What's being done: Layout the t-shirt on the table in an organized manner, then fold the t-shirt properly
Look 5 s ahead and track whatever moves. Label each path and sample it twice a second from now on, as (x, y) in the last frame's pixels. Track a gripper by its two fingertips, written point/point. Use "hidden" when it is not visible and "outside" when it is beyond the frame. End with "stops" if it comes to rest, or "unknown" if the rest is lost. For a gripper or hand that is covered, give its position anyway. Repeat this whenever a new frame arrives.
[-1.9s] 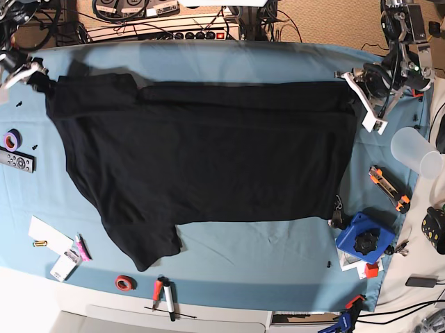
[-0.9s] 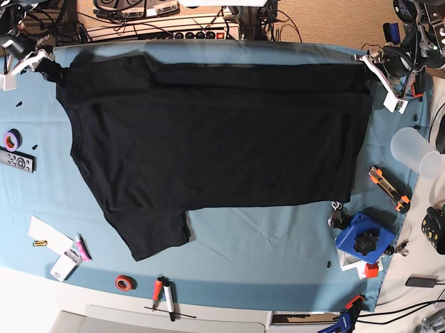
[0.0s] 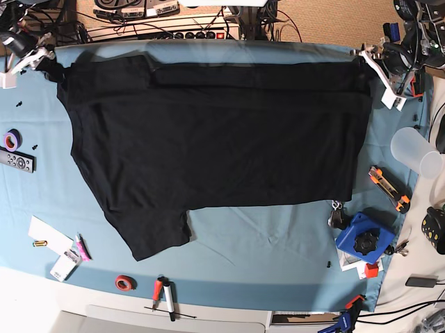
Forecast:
black t-shirt: (207, 139) (207, 139) (207, 140) (207, 140) (207, 140) (208, 138) (213, 133) stops
robot's left gripper: (363, 77)/(352, 74) (377, 93)/(363, 88) (386, 139)/(373, 135) (386, 145)/(371, 141) (386, 145)/(371, 142) (385, 145)/(371, 142) (384, 145)/(370, 142) (380, 144)/(366, 140) (380, 143)/(366, 140) (381, 146)/(366, 143) (384, 164)/(369, 161)
robot's right gripper: (66, 76)/(64, 76) (34, 93)/(29, 93) (24, 150)/(18, 147) (80, 191)/(73, 190) (94, 173)/(93, 173) (90, 165)/(89, 165) (81, 136)/(81, 136) (78, 142)/(70, 145) (73, 195)/(66, 194) (108, 196)/(101, 195) (120, 196)/(113, 195)

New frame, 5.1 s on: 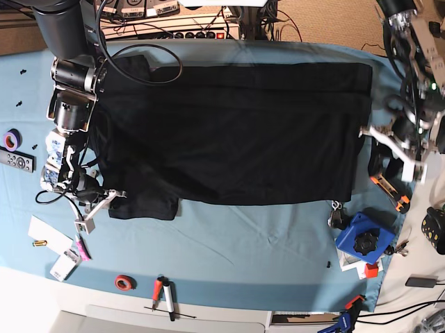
black t-shirt: (213, 133) (213, 133) (213, 133) (213, 133) (213, 133) (214, 130) (215, 123) (211, 115) (207, 108) (202, 102) (200, 100)
robot's left gripper: (385, 178)/(370, 175) (361, 203)/(345, 199) (357, 200)/(342, 196) (351, 204)/(336, 202) (348, 187)/(335, 185) (341, 184)/(339, 184) (353, 179)/(352, 179) (364, 153)/(362, 152) (360, 128)/(359, 127) (359, 123)/(357, 122) (363, 112)/(354, 108)
robot's right gripper: (120, 196)/(112, 195) (118, 194)/(111, 193) (116, 194)/(109, 193) (116, 194)/(109, 193) (114, 193)/(110, 193) (104, 197)/(103, 197) (84, 190)/(84, 190) (75, 153)/(75, 153) (78, 133)/(77, 133) (56, 125)/(56, 125) (62, 100)/(61, 100)

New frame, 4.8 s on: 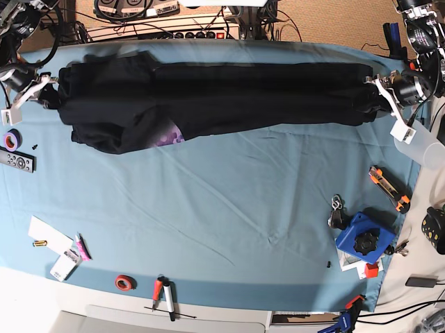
black t-shirt: (200, 100) (200, 100) (201, 100) (199, 100) (210, 100) (222, 100) (222, 100) (222, 100) (222, 100) (221, 100) (206, 101)
robot's left gripper: (358, 111)/(356, 111) (369, 109)/(354, 103) (363, 105)/(347, 103) (358, 99)/(351, 100) (357, 100)/(354, 100) (381, 105)/(379, 105) (379, 109)/(377, 108) (386, 94)/(374, 93) (377, 94)/(374, 94) (367, 108)/(364, 106) (327, 114)/(323, 111)
robot's right gripper: (61, 102)/(61, 102) (66, 100)/(57, 100) (66, 100)/(57, 100) (66, 100)/(57, 100) (66, 100)/(57, 100) (63, 113)/(54, 113) stops

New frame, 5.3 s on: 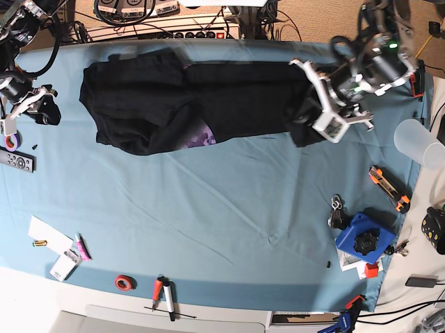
black t-shirt: (196, 101) (185, 102) stops
robot's left gripper: (295, 123)/(292, 120) (226, 115)/(223, 112) (213, 121)/(206, 112) (243, 153)/(222, 139) (263, 122)/(253, 116) (194, 97)/(187, 88) (255, 147)/(247, 141) (255, 121)/(247, 116) (202, 94)/(196, 88) (211, 104)/(204, 98) (212, 104)/(206, 98)
robot's right gripper: (62, 117)/(53, 117) (62, 117)/(53, 117) (74, 114)/(66, 114) (72, 117)/(64, 117) (72, 117)/(64, 116) (72, 117)/(64, 116) (72, 117)/(64, 116) (71, 121)/(63, 121) (72, 126)/(64, 125) (74, 130)/(64, 130) (88, 119)/(74, 119)

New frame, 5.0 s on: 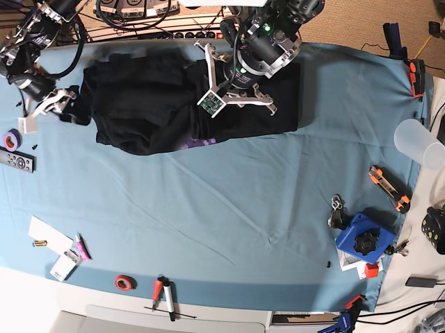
black t-shirt: (184, 101) (186, 101) (188, 102) (181, 104) (154, 113) (138, 119) (163, 117) (170, 119) stops
robot's left gripper: (212, 104)/(206, 98) (212, 104)/(206, 98) (211, 105)/(204, 99) (211, 105)/(205, 99) (250, 111)/(250, 111) (333, 123)/(332, 123) (340, 122)/(340, 122) (340, 123)/(339, 123) (340, 123)/(339, 123) (333, 124)/(333, 124) (332, 124)/(331, 124)
robot's right gripper: (90, 118)/(77, 117) (112, 109)/(100, 107) (127, 108)/(118, 109) (108, 121)/(106, 122) (57, 138)/(55, 137) (93, 131)/(90, 132) (150, 133)/(146, 135) (192, 112)/(184, 120) (193, 136)/(180, 147) (143, 116)/(143, 116) (212, 90)/(211, 90)

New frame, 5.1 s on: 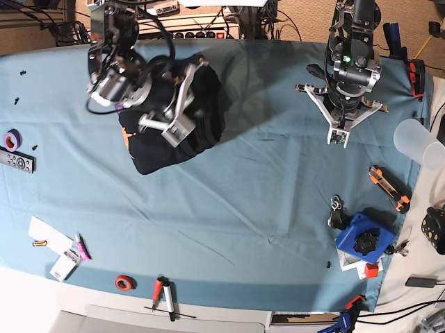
black t-shirt: (171, 114) (172, 112) (174, 110) (174, 111) (172, 111) (171, 112) (160, 115) (177, 118) (202, 122) (212, 127) (182, 134)
robot's left gripper: (332, 124)/(332, 124) (314, 122)/(314, 122) (281, 117)/(279, 116) (273, 119)/(270, 117) (219, 112)/(200, 97) (219, 110)/(196, 104) (193, 105)/(176, 102) (180, 100)/(176, 98) (245, 118)/(241, 117) (240, 131)/(237, 129) (202, 174)/(200, 169)
robot's right gripper: (210, 100)/(209, 101) (186, 132)/(186, 132) (202, 144)/(202, 144) (193, 146)/(192, 146) (106, 154)/(101, 155) (98, 137)/(84, 139) (98, 137)/(84, 140) (90, 141)/(75, 143) (44, 143)/(31, 140) (43, 147)/(30, 144) (43, 146)/(30, 144)

